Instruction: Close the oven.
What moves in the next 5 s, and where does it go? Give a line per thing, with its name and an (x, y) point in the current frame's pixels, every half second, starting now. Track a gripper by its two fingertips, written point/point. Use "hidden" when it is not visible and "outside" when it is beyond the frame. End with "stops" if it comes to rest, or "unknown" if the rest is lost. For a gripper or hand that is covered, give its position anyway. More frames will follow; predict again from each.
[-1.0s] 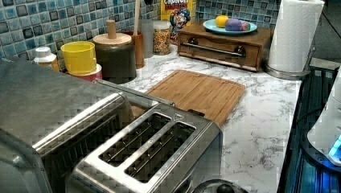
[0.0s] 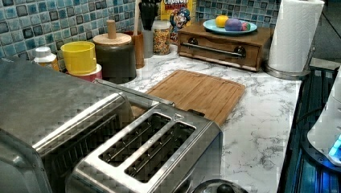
toaster oven door: (117, 114) (117, 114) (117, 114) (117, 114) (117, 114) (117, 114) (117, 114) (117, 114) (117, 113) (113, 110) (106, 104)
black robot gripper: (147, 28)/(150, 29) (150, 44)/(153, 45) (148, 55)/(151, 56) (146, 72)/(150, 73) (146, 90)/(150, 92) (142, 97)/(147, 98) (137, 95)/(142, 97) (133, 94)/(138, 96) (135, 95)/(140, 97) (128, 89)/(133, 91) (116, 80)/(121, 81)

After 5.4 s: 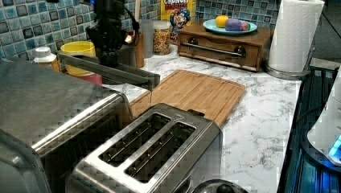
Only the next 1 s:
toaster oven door: (101, 100) (92, 102) (87, 102)
black robot gripper: (106, 72)/(111, 74) (94, 77)/(99, 78) (87, 79)/(92, 81)

